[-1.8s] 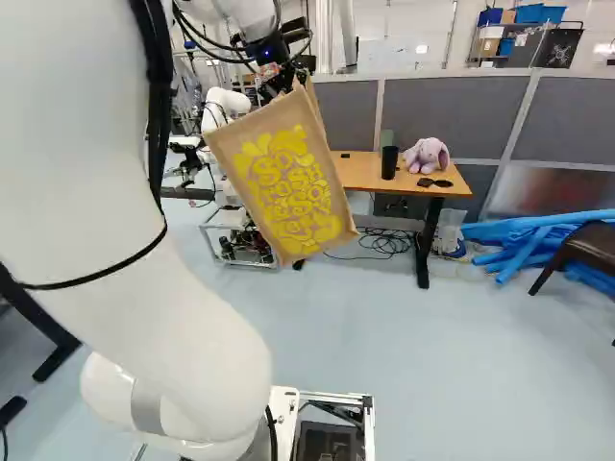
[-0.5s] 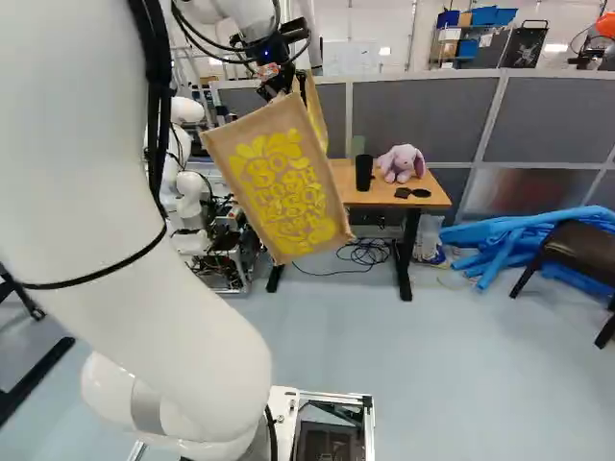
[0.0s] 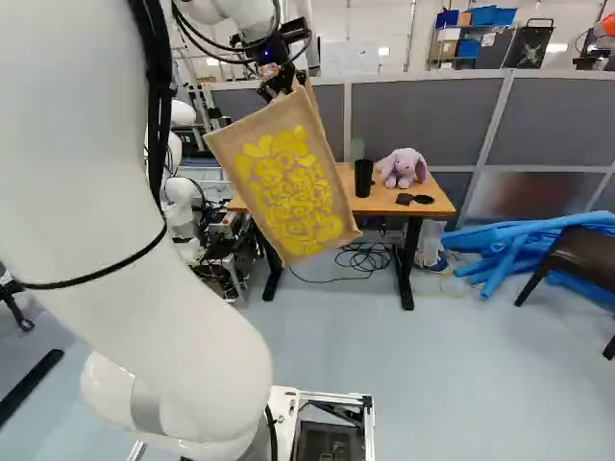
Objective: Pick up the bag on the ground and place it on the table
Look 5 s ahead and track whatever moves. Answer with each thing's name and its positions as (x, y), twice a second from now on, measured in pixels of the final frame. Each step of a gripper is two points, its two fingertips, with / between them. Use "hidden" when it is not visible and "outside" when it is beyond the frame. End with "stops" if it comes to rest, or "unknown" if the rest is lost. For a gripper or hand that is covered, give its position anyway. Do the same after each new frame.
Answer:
burlap tote bag with yellow print: (283, 180) (282, 180) (281, 180) (281, 180) (281, 179) (281, 179) (275, 181) (266, 183) (256, 181) (263, 182) (277, 188)
black gripper with orange fingertips: (289, 105)/(295, 103) (289, 105)/(295, 103) (289, 105)/(295, 103) (289, 105)/(295, 103) (289, 105)/(295, 103) (289, 105)/(295, 103) (282, 111)/(288, 109) (274, 118)/(280, 117) (262, 121)/(268, 120) (271, 128)/(277, 127) (285, 138)/(291, 137)

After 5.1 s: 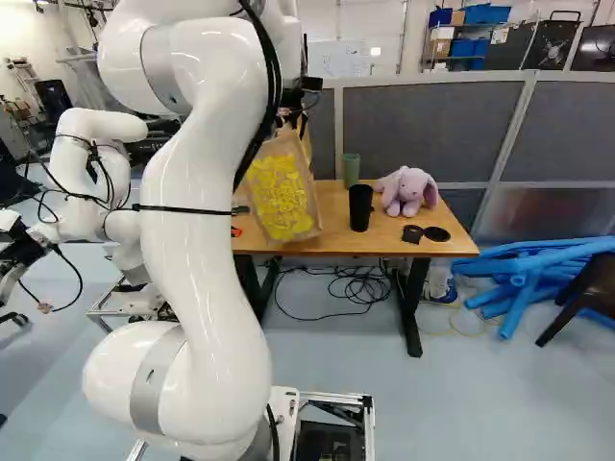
burlap tote bag with yellow print: (280, 189) (286, 192) (292, 194) (295, 198) (299, 199) (300, 199) (300, 199) (300, 199) (300, 199) (300, 199) (302, 194)
black gripper with orange fingertips: (288, 140)/(294, 139) (296, 145)/(301, 144) (303, 150)/(309, 149) (306, 155)/(312, 154) (295, 158)/(325, 159) (290, 155)/(329, 157) (288, 148)/(328, 150) (287, 139)/(328, 140) (286, 134)/(327, 135) stops

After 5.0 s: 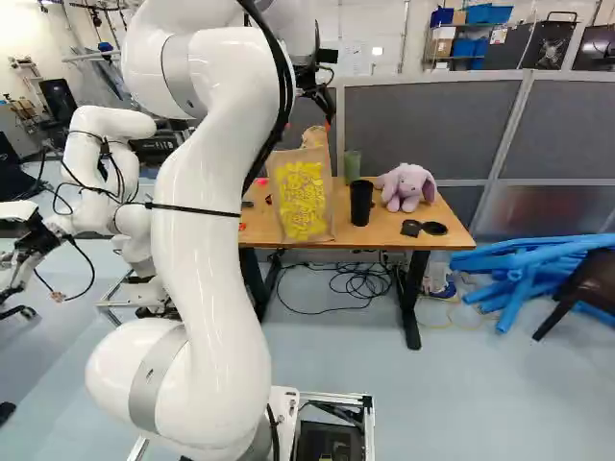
burlap tote bag with yellow print: (302, 194) (305, 188) (309, 181) (312, 176) (315, 171) (318, 166) (320, 162) (322, 158) stops

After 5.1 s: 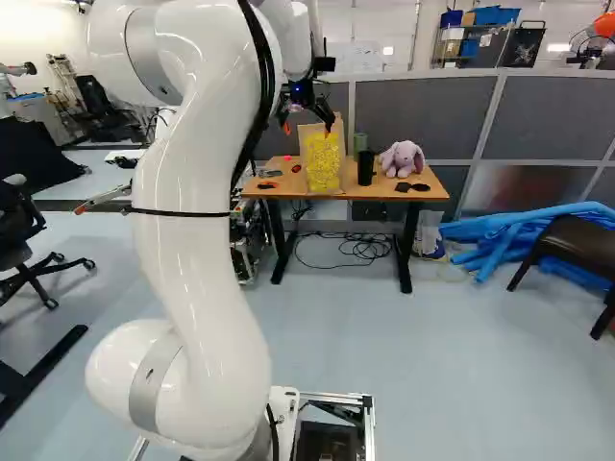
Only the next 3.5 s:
black gripper with orange fingertips: (287, 134)/(327, 137) (288, 143)/(326, 146) (287, 155)/(325, 157) (283, 171)/(323, 171) (277, 186)/(320, 185) (270, 200)/(316, 199) (264, 213)/(312, 212) (261, 220)/(310, 219)

